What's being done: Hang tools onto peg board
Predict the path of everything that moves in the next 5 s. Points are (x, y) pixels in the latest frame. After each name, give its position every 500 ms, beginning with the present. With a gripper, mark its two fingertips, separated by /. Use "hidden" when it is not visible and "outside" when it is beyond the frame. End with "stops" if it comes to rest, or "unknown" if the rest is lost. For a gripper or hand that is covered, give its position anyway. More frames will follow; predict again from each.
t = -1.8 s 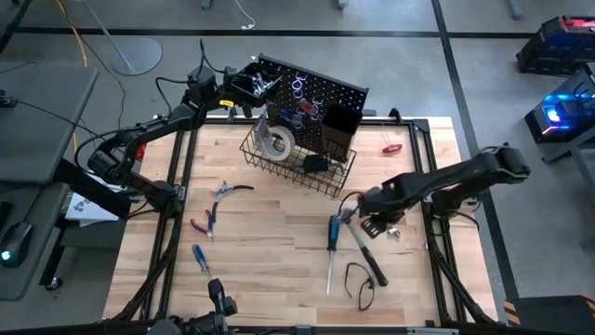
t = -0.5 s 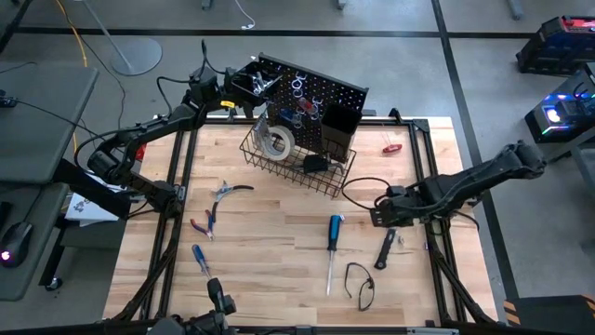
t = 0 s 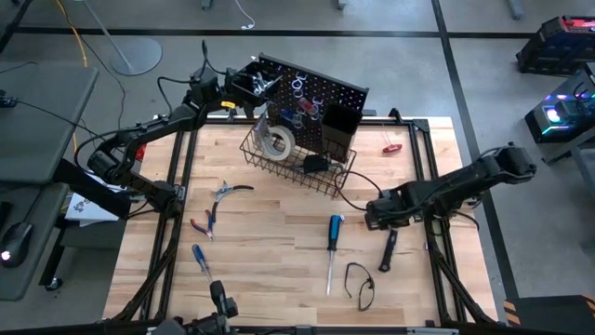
claw hammer: (393, 233) (406, 240) (411, 243) stops
robot's right gripper: (382, 228)/(391, 227) (385, 224)/(394, 223) (386, 227)/(395, 225) (387, 226)/(388, 226) (354, 210)/(355, 210) (343, 198)/(344, 198) (340, 176)/(341, 176) (346, 157)/(347, 156) (352, 142)/(353, 141) (348, 151)/(349, 151) (356, 124)/(356, 123)

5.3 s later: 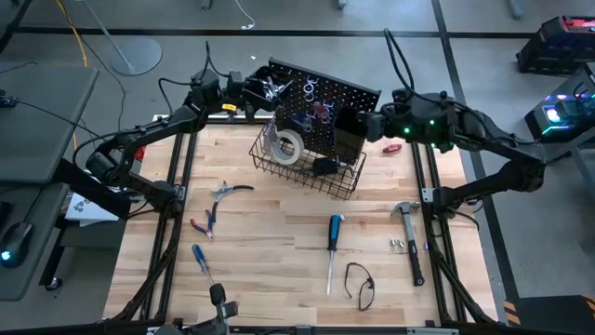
black pegboard with wire basket: (316, 127) (316, 127) (322, 125) (323, 125) (324, 126) (325, 125) (326, 123) stops
robot's left gripper: (271, 90)/(274, 96) (272, 88)/(275, 97) (279, 92)/(281, 101) (282, 84)/(285, 93) (293, 85)/(294, 94) (289, 90)/(287, 98) (289, 92)/(288, 100) (291, 98)/(291, 106) (292, 94)/(292, 100) stops
robot's right gripper: (357, 114)/(358, 114) (365, 110)/(366, 109) (368, 104)/(369, 104) (366, 106)/(367, 106) (366, 107)/(367, 107) (369, 102)/(370, 101) (374, 84)/(375, 84) (375, 71)/(376, 71) (362, 70)/(363, 70) (297, 78)/(297, 77) (293, 84)/(299, 77)

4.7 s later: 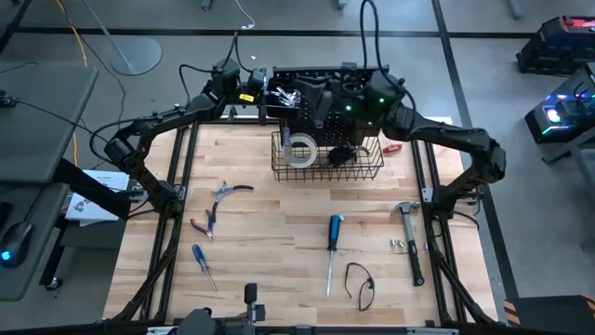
robot's right gripper: (293, 82)/(296, 79) (311, 88)/(318, 80) (364, 238)/(377, 233) (382, 243)/(396, 242) (380, 243)/(392, 240) (379, 243)/(388, 240) (377, 249)/(386, 246) (376, 254)/(386, 250) (387, 252)/(388, 251) (361, 225)/(363, 225) (309, 97)/(310, 96)

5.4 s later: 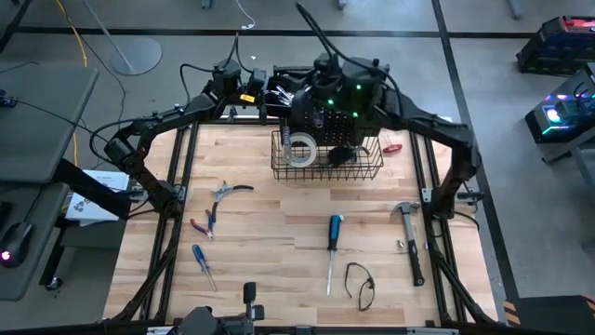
small silver bolt: (401, 244) (401, 244) (401, 244) hidden hidden hidden (310, 72) (280, 87) stops
robot's right gripper: (282, 75)/(285, 72) (309, 111)/(320, 100) (371, 245)/(384, 234) (391, 251)/(403, 242) (396, 250)/(406, 243) (381, 242)/(383, 240) (317, 117)/(318, 115) (282, 77)/(288, 72) (309, 118)/(318, 108) (379, 245)/(386, 234) (435, 254)/(435, 254)

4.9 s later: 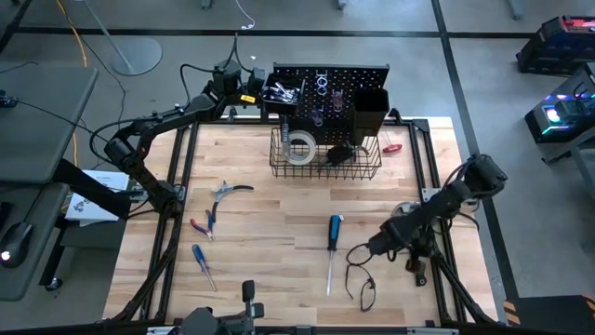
claw hammer: (412, 243) (412, 243) (408, 242) (403, 242) (403, 242) (402, 242) (399, 242) stops
robot's right gripper: (436, 254)/(436, 254) (429, 247)/(429, 247) (425, 248)/(425, 248) (409, 240)/(409, 240) (397, 240)/(397, 240) (410, 237)/(419, 233) (410, 244)/(423, 243) (401, 245)/(414, 245) (401, 247)/(411, 242) (402, 247)/(408, 244) (391, 248)/(393, 247)

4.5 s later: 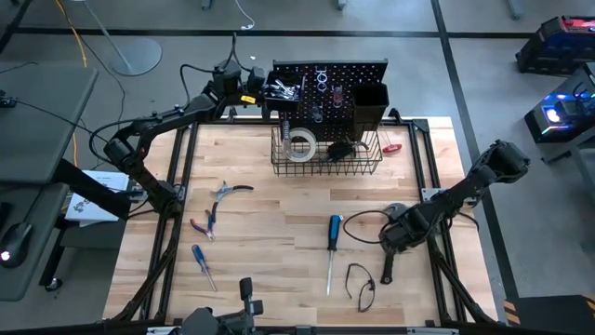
robot's right gripper: (402, 247)/(408, 244) (391, 248)/(393, 247) (321, 127)/(322, 126) (284, 75)/(287, 73) (298, 89)/(308, 79) (339, 239)/(349, 230) (347, 224)/(359, 218) (340, 217)/(351, 210) (336, 225)/(347, 219) (335, 222)/(345, 215) (348, 228)/(349, 226)

